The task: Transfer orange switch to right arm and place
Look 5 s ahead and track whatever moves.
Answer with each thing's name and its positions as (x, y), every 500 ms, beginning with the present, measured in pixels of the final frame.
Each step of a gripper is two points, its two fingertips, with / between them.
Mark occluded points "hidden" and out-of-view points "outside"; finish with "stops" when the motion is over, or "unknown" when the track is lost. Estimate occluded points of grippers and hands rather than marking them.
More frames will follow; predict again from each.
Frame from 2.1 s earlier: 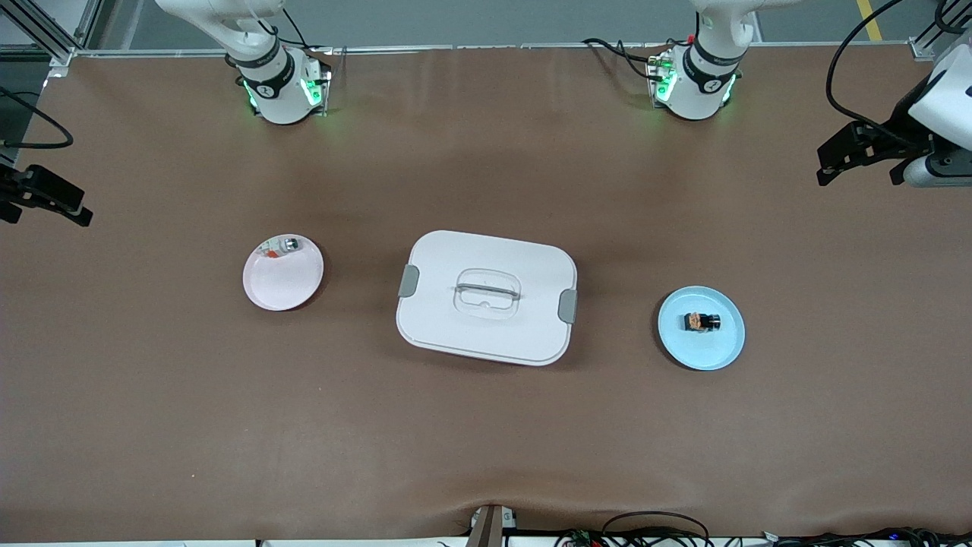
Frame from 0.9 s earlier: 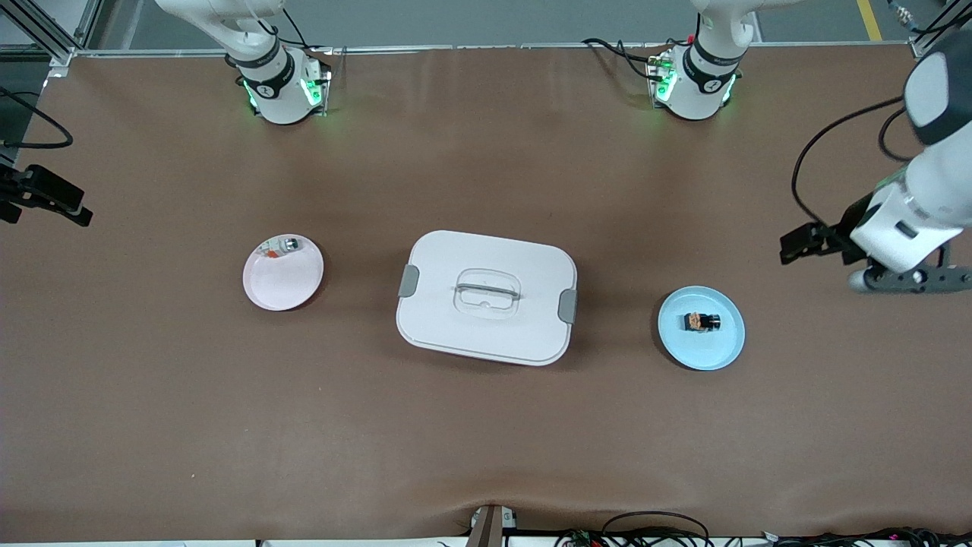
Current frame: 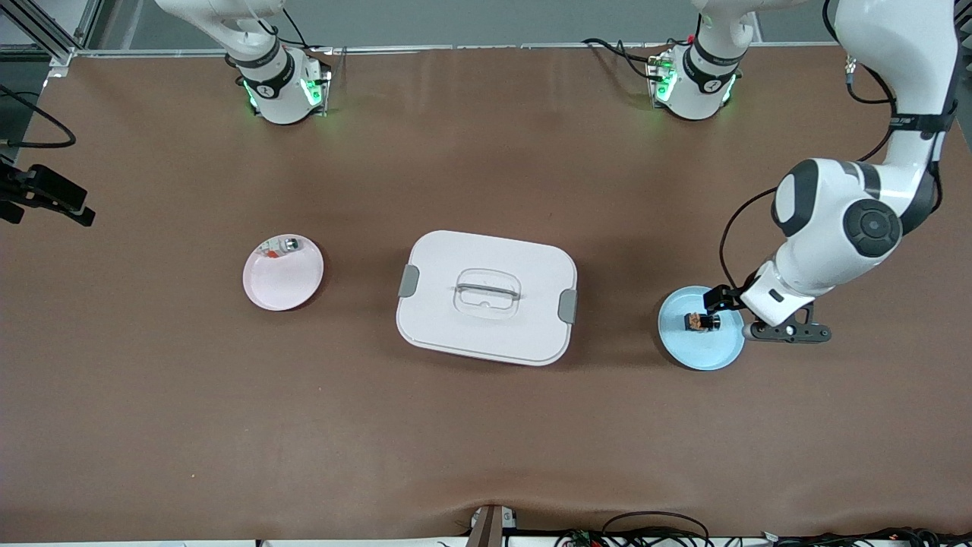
small black and orange switch: (702, 322) (702, 322) (702, 322) (702, 322) (702, 322) (695, 314) (684, 300) (628, 280) (584, 267) (539, 254) (522, 241)
robot's left gripper: (710, 311)/(755, 314) (694, 317)/(736, 318) (685, 322)/(726, 322) (682, 323)/(721, 325) (686, 324)/(716, 325) (699, 324)/(730, 323) (678, 306)/(710, 301) (623, 285)/(653, 273) (570, 270)/(595, 249) (532, 264)/(551, 235) (510, 250)/(526, 218)
robot's right gripper: (23, 217)/(89, 220) (32, 218)/(98, 219) (96, 197)/(161, 191) (181, 173)/(245, 167) (286, 162)/(347, 157) (358, 192)/(410, 184) (417, 198)/(459, 189) (460, 200)/(494, 193) (479, 192)/(511, 186) (486, 197)/(518, 192) (496, 211)/(528, 209)

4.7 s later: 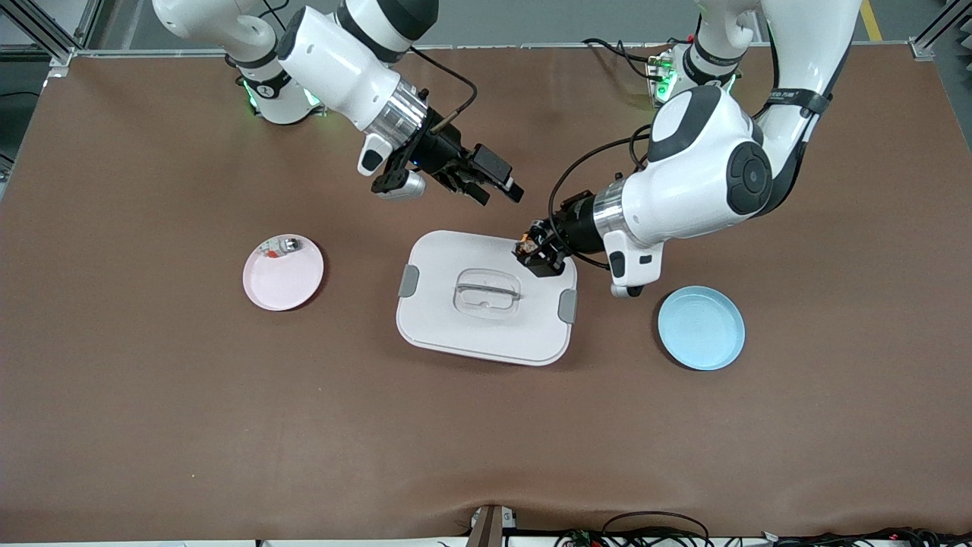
small black and orange switch: (527, 246) (518, 237) (509, 229) (503, 226) (500, 224) (498, 223) (498, 223) (496, 222) (460, 206) (375, 191) (285, 201)
robot's left gripper: (522, 259)/(539, 228) (507, 247)/(524, 215) (507, 244)/(523, 212) (498, 238)/(515, 206) (494, 237)/(511, 205) (493, 238)/(510, 205) (492, 237)/(510, 204) (492, 242)/(515, 199) (544, 279)/(564, 234) (654, 291)/(689, 258) (765, 278)/(813, 255)
robot's right gripper: (488, 202)/(520, 199) (498, 217)/(530, 216) (499, 225)/(533, 224) (512, 232)/(533, 232) (514, 236)/(528, 236) (508, 229)/(523, 229) (505, 228)/(518, 228) (505, 227)/(517, 227) (482, 206)/(496, 206) (375, 175)/(394, 169) (268, 201)/(286, 188)

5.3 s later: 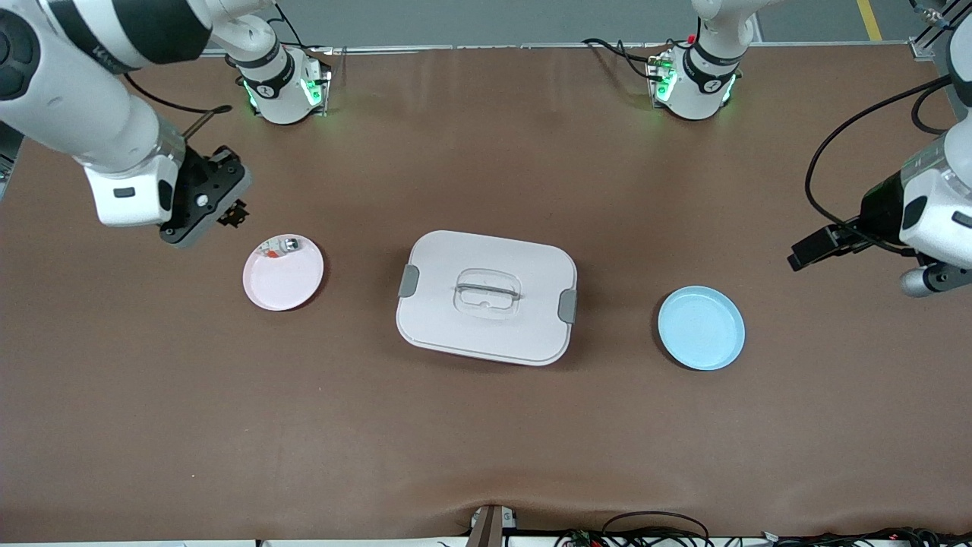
small black and orange switch: (234, 216) (208, 248) (233, 254) hidden hidden (276, 281) stops
robot's left gripper: (795, 264)/(849, 247) (817, 215)/(883, 207) (811, 198)/(877, 192) (805, 198)/(870, 193) stops
robot's right gripper: (224, 219)/(239, 204) (200, 256)/(210, 240) (231, 259)/(238, 243) (246, 273)/(251, 258) (260, 290)/(265, 276) (272, 291)/(276, 277) (276, 290)/(279, 276) (277, 289)/(281, 275) (273, 297)/(282, 263) (257, 290)/(272, 253) (223, 273)/(263, 254)

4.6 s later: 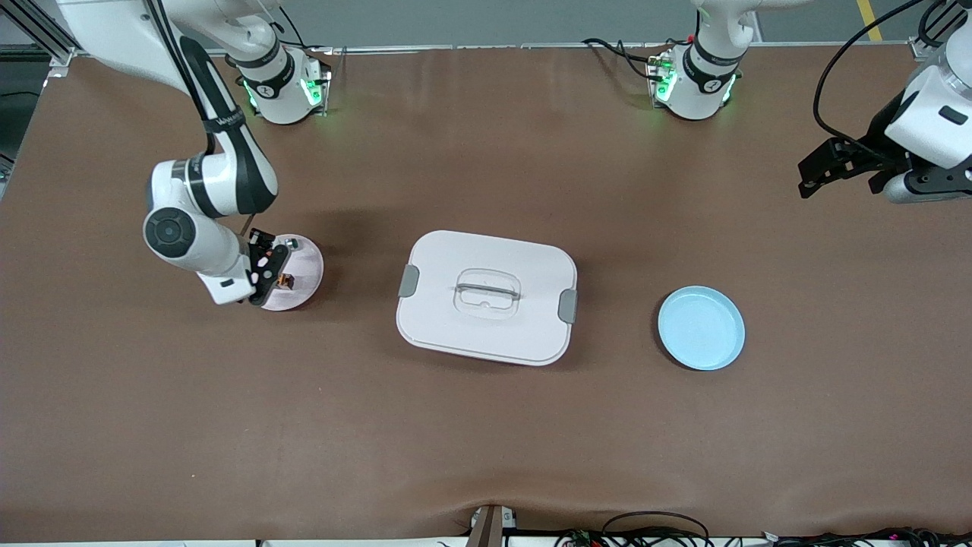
robot's right gripper: (251, 289)/(269, 253) (219, 271)/(260, 256) (159, 252)/(209, 244) (101, 241)/(160, 234) (54, 228)/(121, 222) (47, 228)/(115, 223) (32, 227)/(101, 223) (21, 225)/(88, 223) (13, 188)/(79, 190) (24, 167)/(91, 165) (5, 173)/(75, 171)

